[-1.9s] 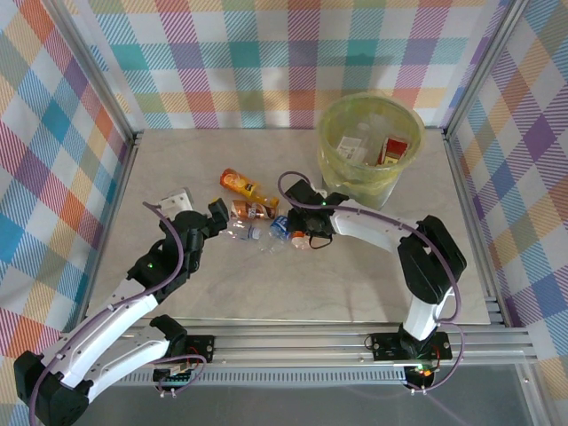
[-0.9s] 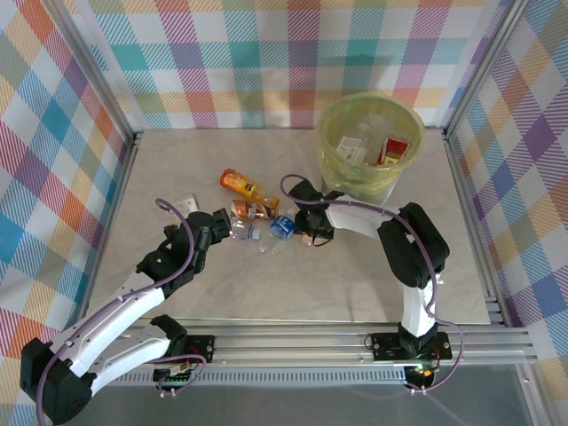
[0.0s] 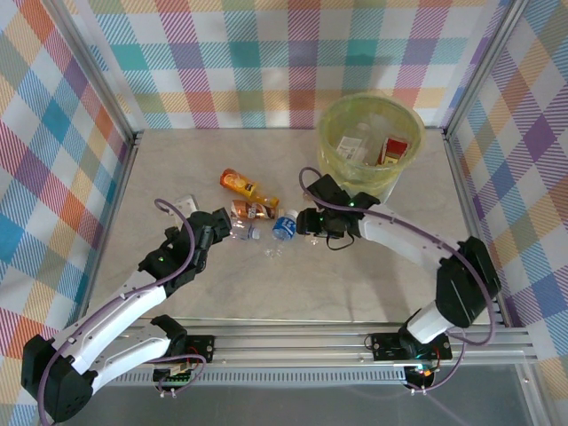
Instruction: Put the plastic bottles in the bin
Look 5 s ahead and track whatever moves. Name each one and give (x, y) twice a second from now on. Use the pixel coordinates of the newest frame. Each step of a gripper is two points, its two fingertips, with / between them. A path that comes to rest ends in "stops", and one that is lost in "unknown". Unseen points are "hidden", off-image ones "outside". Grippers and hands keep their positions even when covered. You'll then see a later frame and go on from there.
clear bottle with orange label: (311, 216) (294, 185) (367, 121) (378, 131) (373, 136) (376, 139) stops
clear bottle with blue label: (282, 233) (290, 236) (303, 241) (311, 245) (311, 245) (306, 243) stops
robot's left gripper: (184, 224)/(217, 212) (185, 224)/(217, 212) (193, 223)/(226, 213) (263, 216)/(294, 223) (287, 233)/(316, 248) (285, 231)/(314, 246) (281, 229)/(310, 243) (253, 220)/(286, 226) (218, 226)/(252, 220) (208, 231)/(240, 220) (205, 233)/(237, 222)
robot's right gripper: (302, 227)/(319, 229) (287, 200)/(304, 198) (351, 134)/(370, 138) (369, 138)/(386, 143) (360, 133)/(382, 139) (363, 128)/(389, 134) (368, 148)/(397, 155) (339, 210)/(367, 216) (307, 233)/(340, 240) (297, 244)/(328, 250) (289, 240)/(319, 246)

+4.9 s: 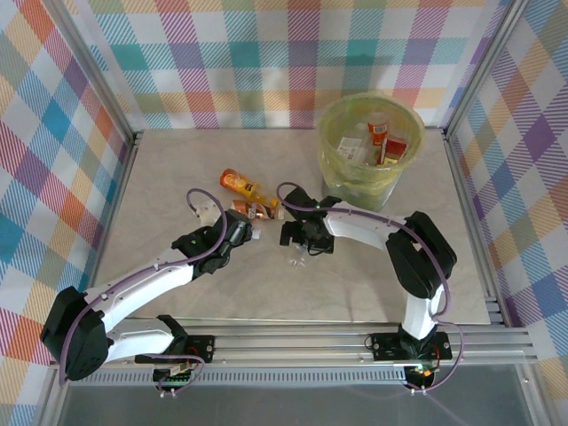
clear bottle with blue label: (303, 241) (303, 241) (303, 239) (294, 184) (331, 147) (369, 110) (371, 123) (372, 134) (373, 140) (374, 147) (375, 153)
robot's right gripper: (289, 241)/(320, 247) (291, 240)/(312, 243) (291, 240)/(309, 241) (283, 187)/(301, 186) (325, 140)/(344, 141) (360, 109)/(379, 112) (361, 126)/(379, 128) (358, 139)/(381, 141) (356, 140)/(384, 142) (367, 133)/(397, 134) (372, 134)/(390, 135)

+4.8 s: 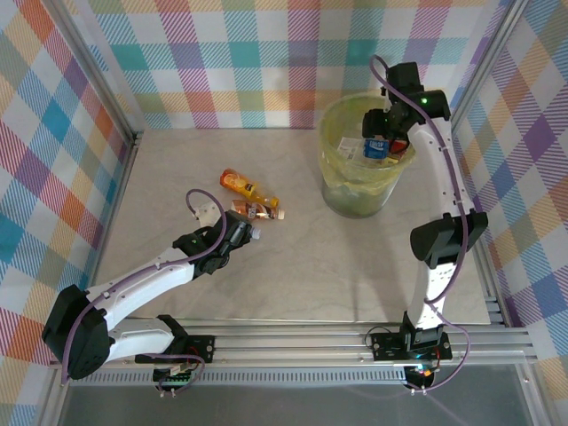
clear bottle with blue label: (375, 151) (375, 157) (375, 162) (375, 163) hidden hidden hidden hidden hidden hidden hidden
clear bottle with pale cap: (232, 228) (232, 228) (232, 228) (232, 228) (232, 228) (231, 230) (228, 235) (220, 234) (213, 223) (230, 209) (246, 209)
robot's left gripper: (204, 236)/(236, 225) (204, 236)/(236, 225) (203, 235)/(234, 223) (191, 235)/(218, 217) (202, 242)/(224, 220) (207, 241)/(228, 219) (208, 244)/(227, 225) (209, 244)/(221, 232) (204, 220)/(214, 212) (223, 196)/(233, 196) (252, 195)/(261, 200)
robot's right gripper: (371, 130)/(395, 131) (369, 145)/(387, 147) (363, 140)/(391, 142) (337, 140)/(374, 137) (324, 155)/(360, 150) (320, 158)/(355, 152) (318, 159)/(353, 153) (317, 161)/(352, 156) (310, 165)/(344, 162) (288, 168)/(316, 165) (257, 184)/(282, 179)

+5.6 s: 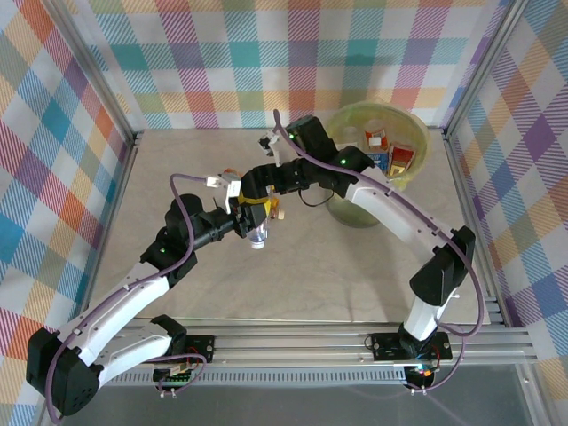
clear bottle with pale cap: (256, 210) (274, 189) (295, 169) (323, 150) (351, 132) (355, 131) (353, 133) (351, 136) (350, 139) (350, 143) (350, 145)
robot's left gripper: (260, 195)/(269, 201) (256, 191)/(275, 205) (245, 187)/(269, 204) (239, 188)/(265, 201) (237, 190)/(264, 201) (239, 191)/(266, 201) (240, 192)/(266, 201) (239, 192)/(267, 200) (234, 195)/(262, 196) (224, 196)/(254, 189) (224, 217)/(249, 200)
robot's right gripper: (240, 191)/(260, 186) (246, 185)/(259, 182) (300, 128)/(315, 128) (373, 88)/(389, 95) (361, 100)/(376, 109) (357, 108)/(378, 121) (367, 100)/(393, 110) (362, 102)/(388, 108) (367, 121)/(388, 125) (364, 115)/(396, 120) (359, 122)/(395, 126)

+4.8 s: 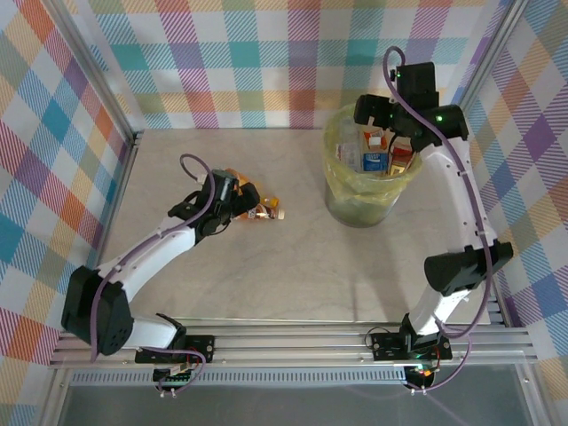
brown coffee bottle: (256, 210) (256, 210) (256, 210) (257, 214) (258, 221) (255, 223) (262, 217) (266, 215) (269, 216) (275, 209) (328, 160)
robot's left gripper: (222, 208)/(250, 194) (227, 219)/(249, 198) (232, 223)/(250, 201) (233, 226)/(250, 204) (232, 229)/(246, 212) (223, 225)/(239, 210) (233, 210)/(252, 201) (246, 203)/(262, 197) (247, 202)/(263, 195) (238, 193)/(261, 181) (217, 184)/(241, 171)
robot's right gripper: (363, 110)/(399, 116) (358, 137)/(394, 141) (357, 135)/(392, 140) (355, 136)/(390, 140) (353, 138)/(388, 143) (334, 156)/(366, 157) (292, 191)/(316, 185) (267, 217)/(287, 210) (261, 224)/(272, 219) (270, 218)/(280, 213) (319, 169)/(333, 167)

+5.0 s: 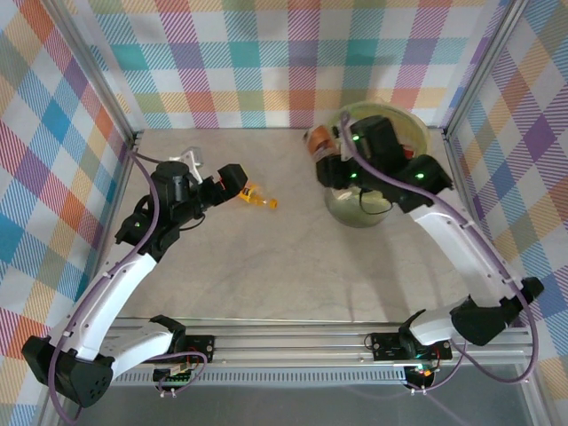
brown coffee bottle: (328, 160) (382, 132) (394, 132) (394, 139) (394, 144) (398, 145) (395, 143) (391, 144) (398, 149) (399, 152) (398, 154)
robot's left gripper: (217, 185)/(242, 171) (219, 190)/(244, 177) (220, 192)/(245, 179) (221, 194)/(246, 181) (221, 196)/(246, 183) (221, 197)/(247, 184) stops
robot's right gripper: (321, 168)/(334, 165) (384, 133)/(398, 135) (388, 136)/(402, 139) (384, 142)/(404, 147) (387, 135)/(415, 141) (396, 130)/(419, 134) (388, 120)/(408, 124) (376, 128)/(402, 132) (385, 120)/(409, 123) (386, 138)/(405, 140) (382, 143)/(400, 146)

